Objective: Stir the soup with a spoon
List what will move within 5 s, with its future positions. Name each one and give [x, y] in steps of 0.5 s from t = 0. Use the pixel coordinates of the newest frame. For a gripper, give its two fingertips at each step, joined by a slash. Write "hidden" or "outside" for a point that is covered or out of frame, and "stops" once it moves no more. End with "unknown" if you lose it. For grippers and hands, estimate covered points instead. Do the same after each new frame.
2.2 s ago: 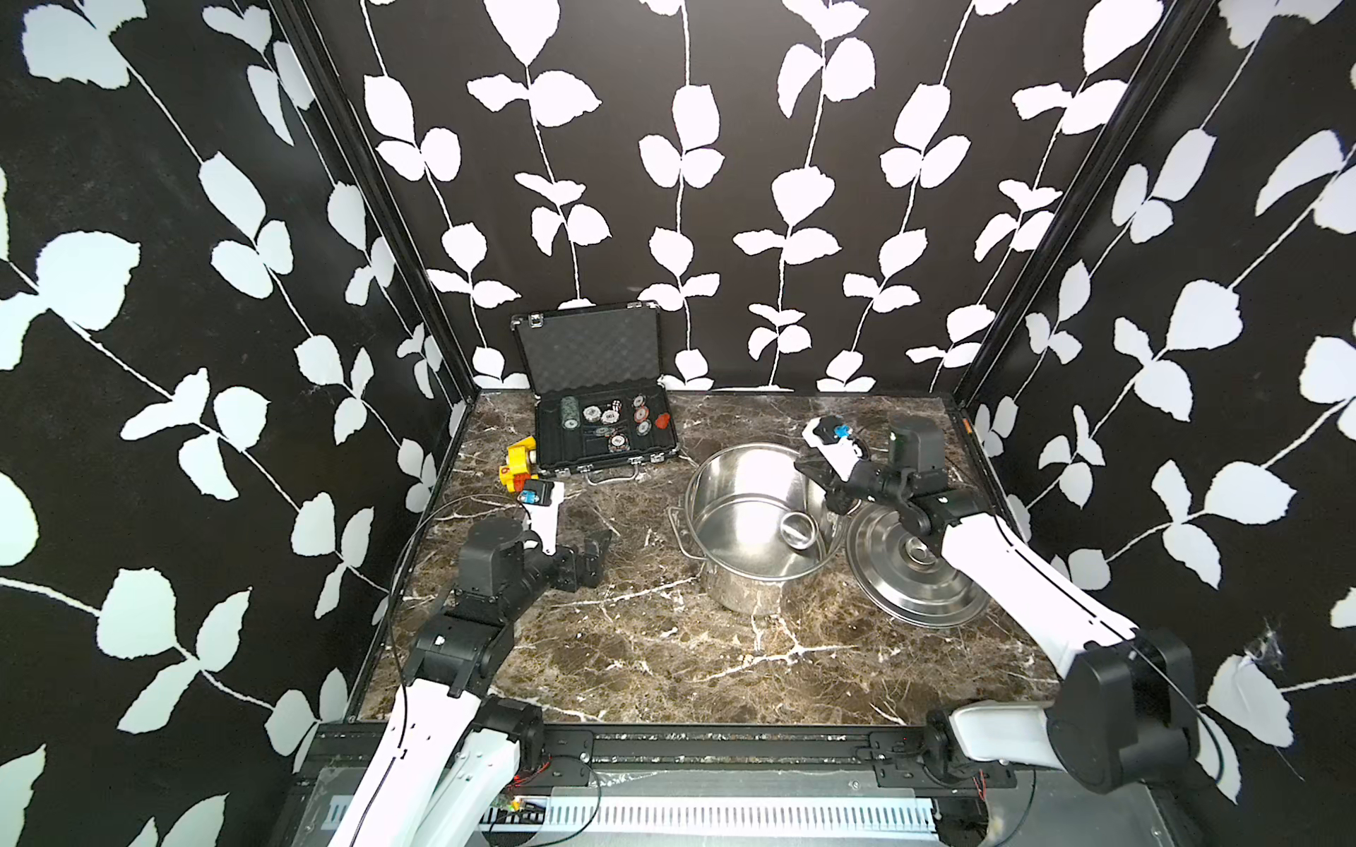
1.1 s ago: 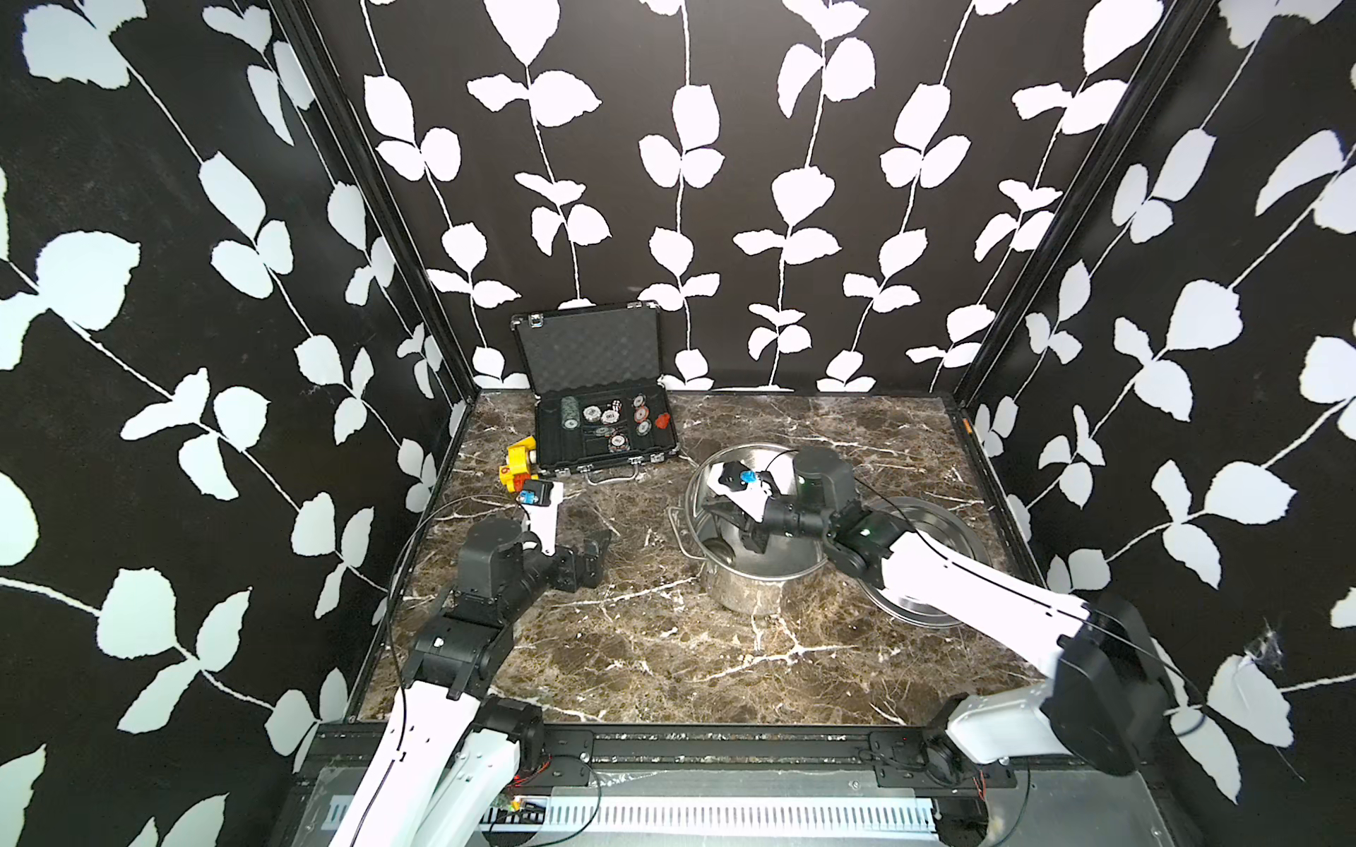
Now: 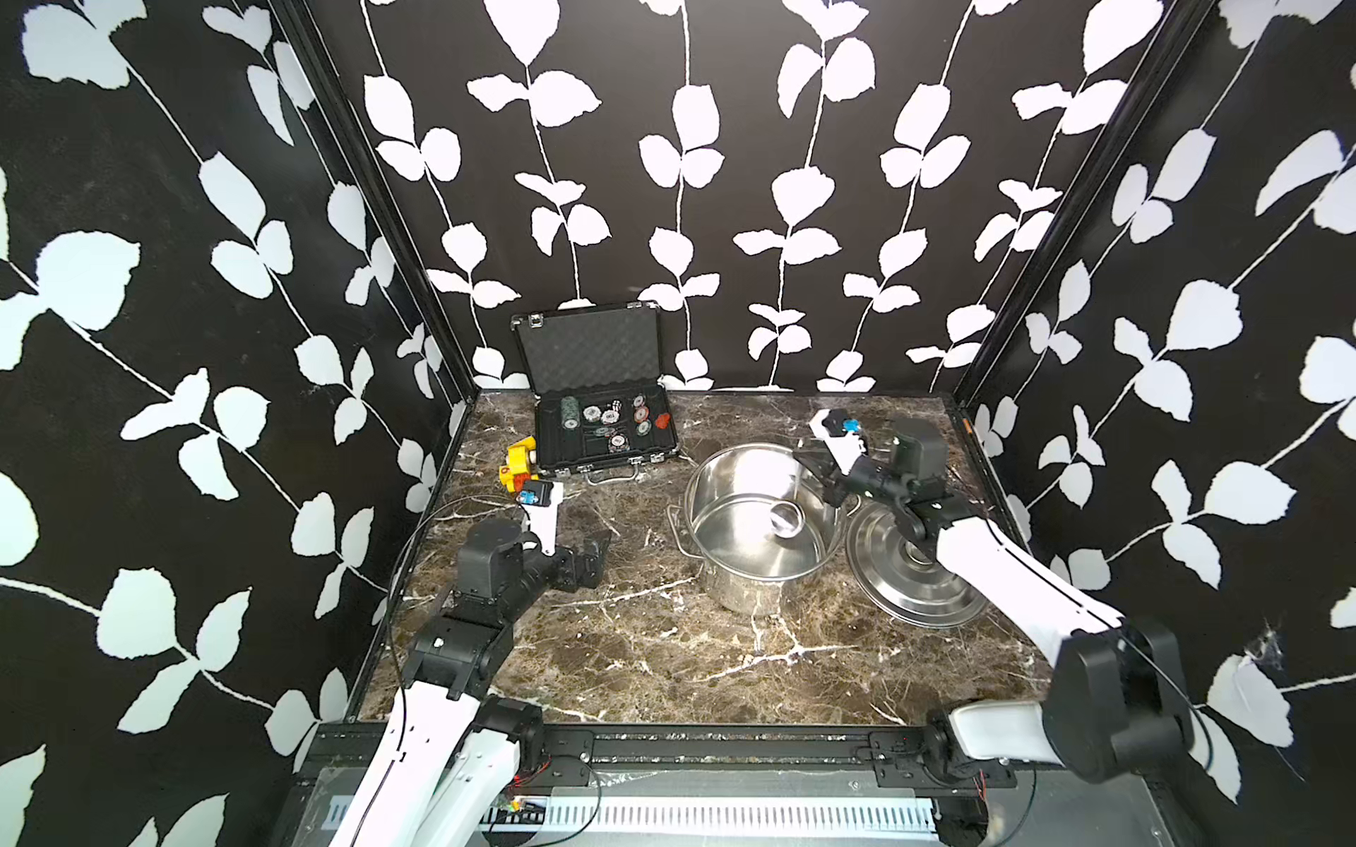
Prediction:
steel ladle: [794, 495] [786, 531] [744, 551] [752, 517] [786, 489] [807, 522] [770, 545] [719, 531] [748, 509] [809, 509] [776, 523]
right gripper: [792, 455]/[799, 449] [782, 496]/[788, 489] [731, 523]/[735, 515] [740, 485]/[745, 477] [781, 447]/[787, 441] [809, 486]/[815, 479] [763, 517]/[768, 510] [702, 501]/[706, 493] [736, 472]/[741, 465] [807, 469]/[813, 463] [768, 489]/[774, 482]

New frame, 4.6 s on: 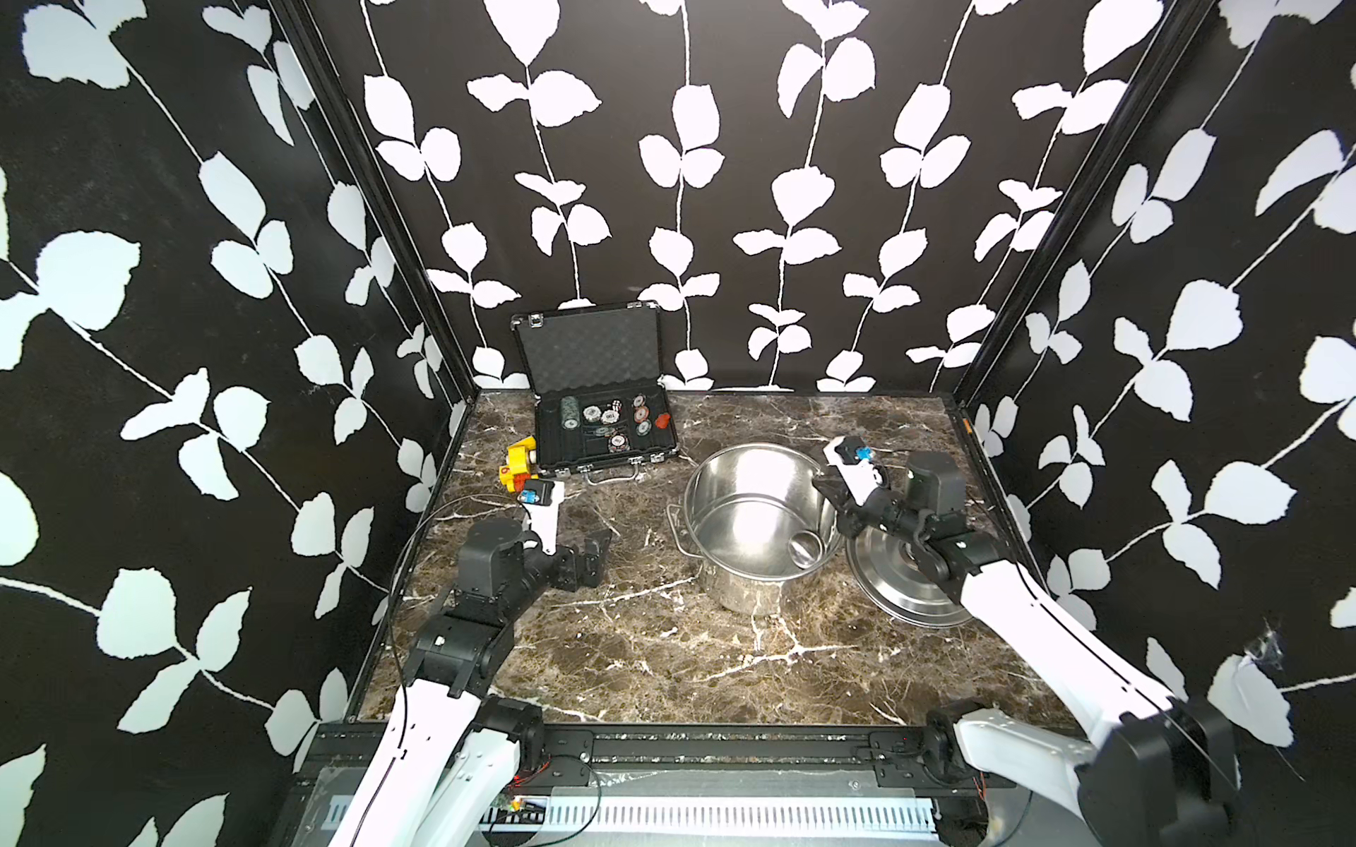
steel ladle: [814, 521] [762, 524] [710, 527] [759, 500] [805, 510] [788, 546] [737, 539] [738, 500] [795, 492] [801, 529] [761, 540]
right gripper: [811, 483]/[818, 476] [752, 491]/[757, 484] [693, 500]/[697, 491] [749, 464]/[754, 457] [801, 473]/[807, 466] [783, 515]/[790, 509] [725, 509]/[730, 503] [734, 466]/[739, 459] [801, 452]/[807, 446] [804, 497]/[810, 490] [756, 507]/[761, 501]

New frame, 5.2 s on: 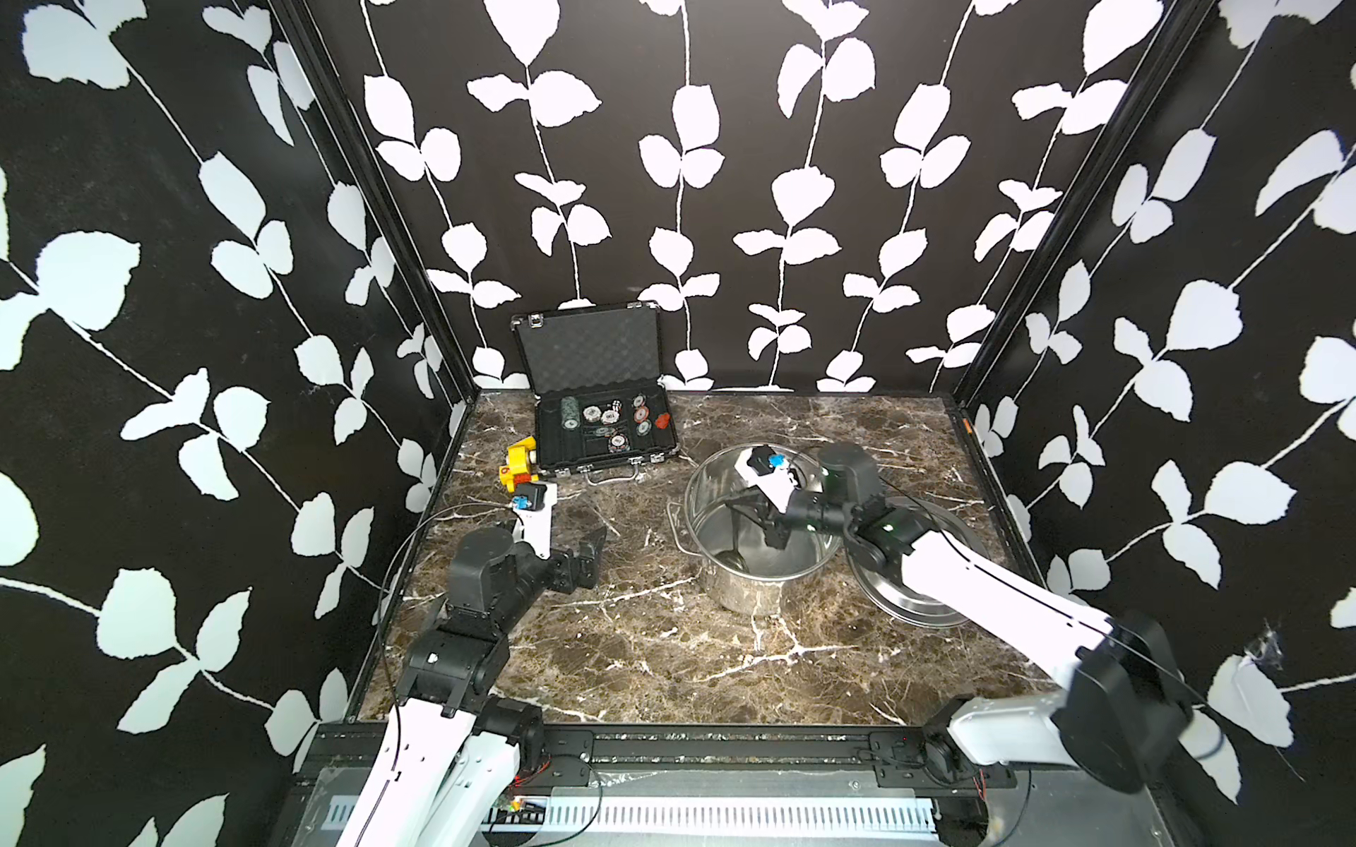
steel ladle: [733, 538] [722, 489] [790, 491] [810, 524] [771, 553] [708, 529] [734, 487] [786, 519] [771, 545] [722, 530] [742, 498]
right gripper: [722, 502]/[727, 495] [718, 447]/[725, 440] [791, 449]/[797, 442] [810, 487]/[816, 481] [762, 528]/[766, 520] [686, 504]/[691, 495] [722, 453]/[728, 447] [778, 483]/[784, 477] [761, 516]/[766, 508] [707, 499]/[711, 492] [735, 460]/[741, 453]

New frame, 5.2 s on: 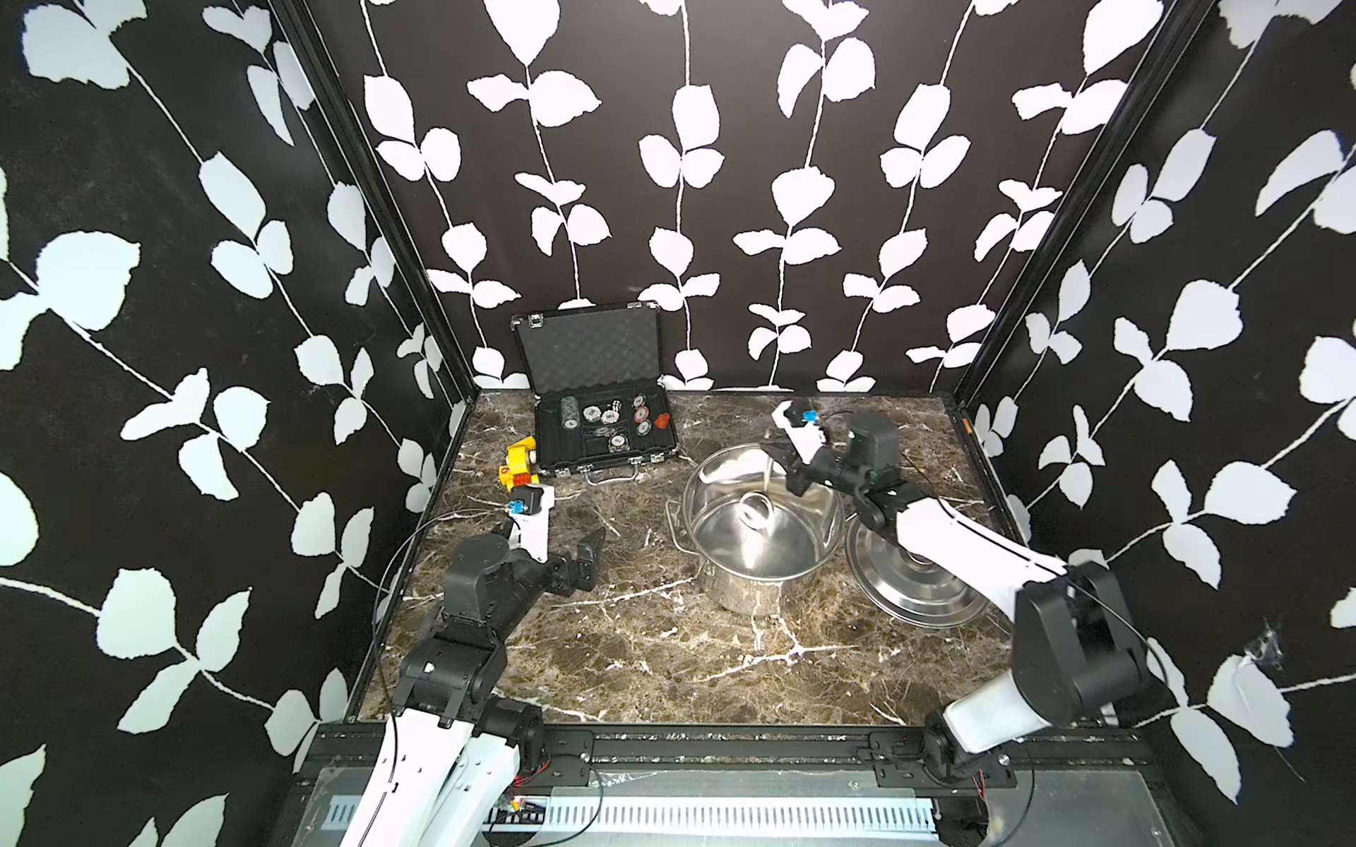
steel ladle: [761, 487] [786, 525] [748, 541] [720, 513] [759, 495] [779, 517] [754, 553] [711, 511] [763, 498] [771, 523] [721, 517]
left gripper: [602, 531]/[595, 567] [602, 531]/[595, 567] [602, 531]/[595, 567] [603, 531]/[595, 567] [604, 531]/[597, 567] [604, 531]/[597, 567] [604, 531]/[597, 567] [604, 531]/[596, 567] [604, 531]/[597, 567] [622, 518]/[614, 554] [639, 507]/[638, 542]
right gripper: [759, 447]/[765, 440] [784, 486]/[790, 480] [739, 505]/[744, 498] [712, 474]/[718, 467] [757, 452]/[763, 446] [775, 480]/[781, 473] [744, 525]/[748, 519] [694, 473]/[698, 467] [756, 456]/[762, 450] [762, 508]/[767, 501] [703, 573]/[708, 565]

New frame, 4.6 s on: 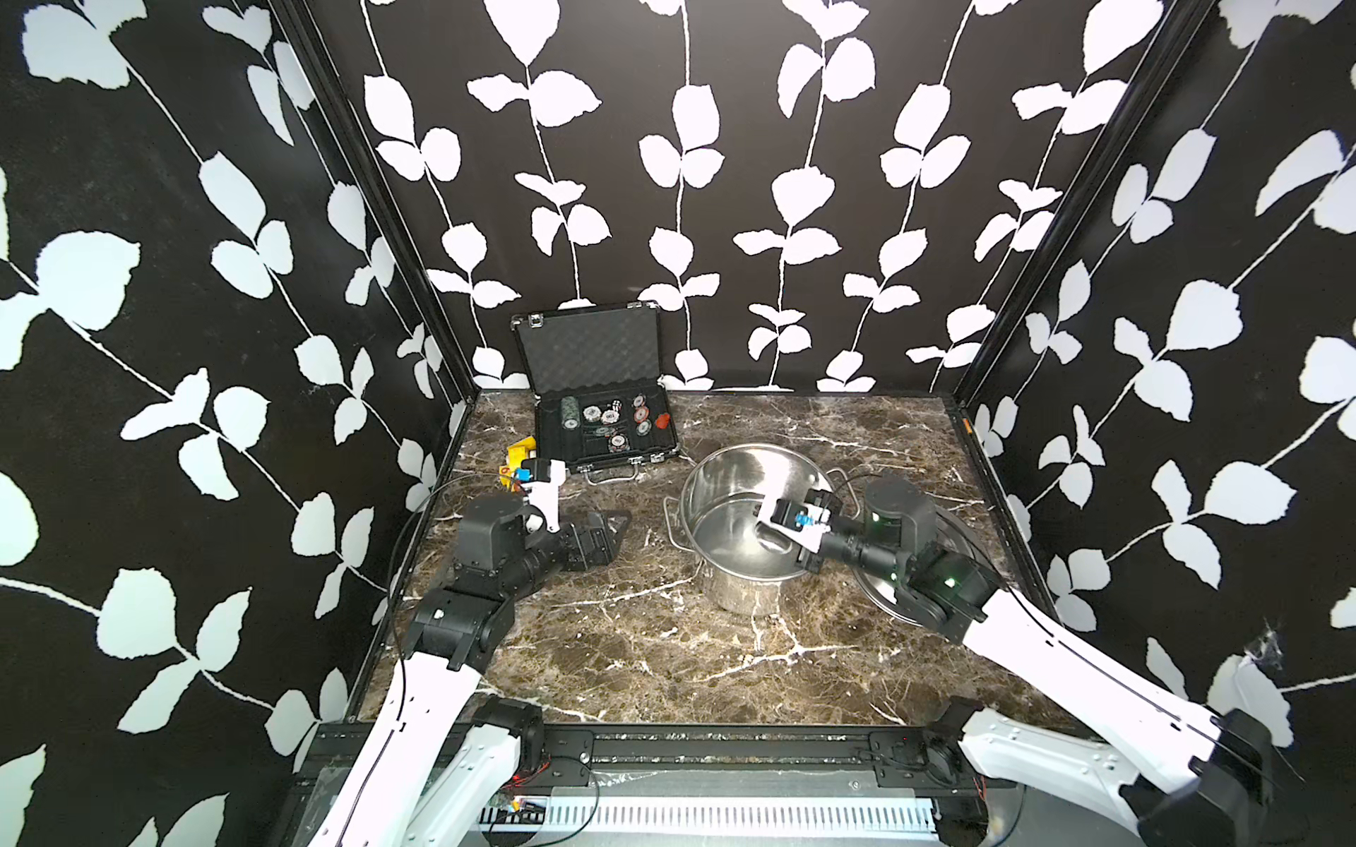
steel ladle: [765, 527] [710, 515] [672, 523] [664, 531] [656, 536] [639, 554] [625, 585] stops
left gripper: [629, 512]/[621, 548] [642, 506]/[642, 540] [650, 515]/[655, 540] [660, 512]/[660, 529] [661, 515]/[660, 526] [643, 538]/[643, 545] [630, 565]/[629, 573] [638, 568]/[634, 581] [618, 543]/[620, 578] [560, 513]/[592, 539] [517, 511]/[584, 515]
right gripper: [754, 529]/[759, 521] [691, 584]/[695, 576] [657, 595]/[659, 587] [649, 600]/[651, 591] [645, 598]/[651, 581] [747, 544]/[764, 518] [903, 486]/[928, 464] [913, 514]/[931, 497] [908, 538]/[920, 506] [894, 535]/[921, 511] [879, 519]/[942, 511]

